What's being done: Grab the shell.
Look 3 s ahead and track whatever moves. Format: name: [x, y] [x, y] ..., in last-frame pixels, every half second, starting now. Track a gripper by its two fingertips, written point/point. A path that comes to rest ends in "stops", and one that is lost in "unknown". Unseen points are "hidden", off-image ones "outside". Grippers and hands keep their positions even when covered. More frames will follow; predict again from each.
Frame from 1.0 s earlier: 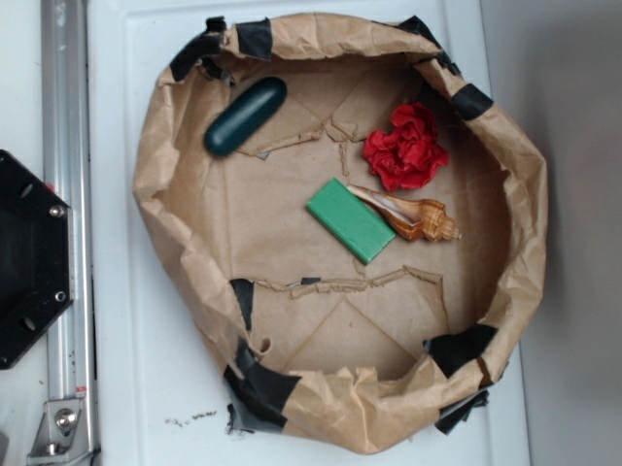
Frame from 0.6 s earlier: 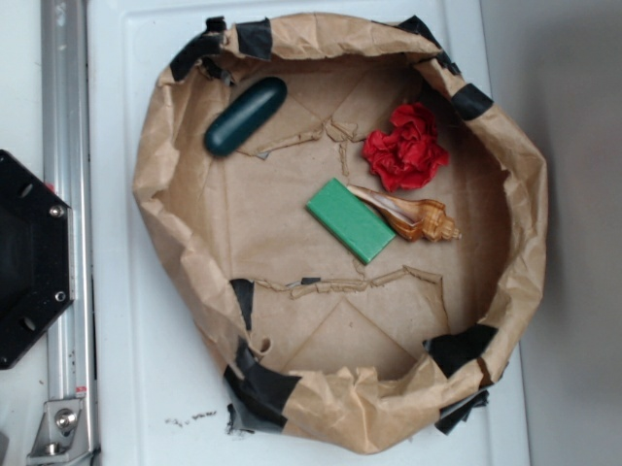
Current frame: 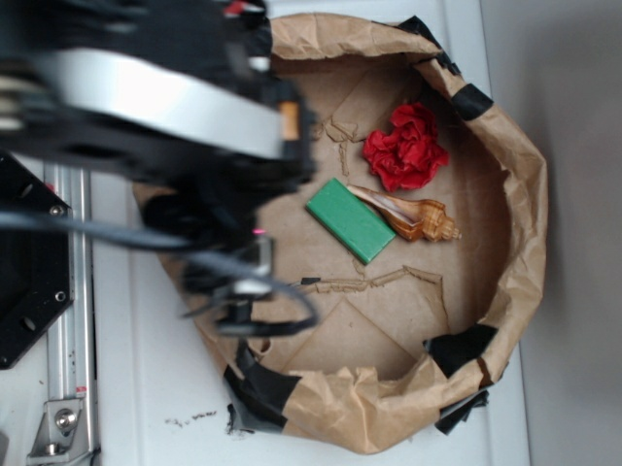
orange-brown spiral shell: [412, 216] [412, 216] hidden hidden hidden hidden [348, 177]
green rectangular block: [351, 220] [351, 220] [349, 218] [347, 216] [343, 215] [338, 213] [332, 212]
black robot gripper: [219, 107]/[209, 218] [369, 117]/[358, 216] [392, 146]/[377, 226] [415, 174]/[395, 236] [404, 172]/[386, 228] [383, 163]/[371, 216] [363, 154]/[356, 204]

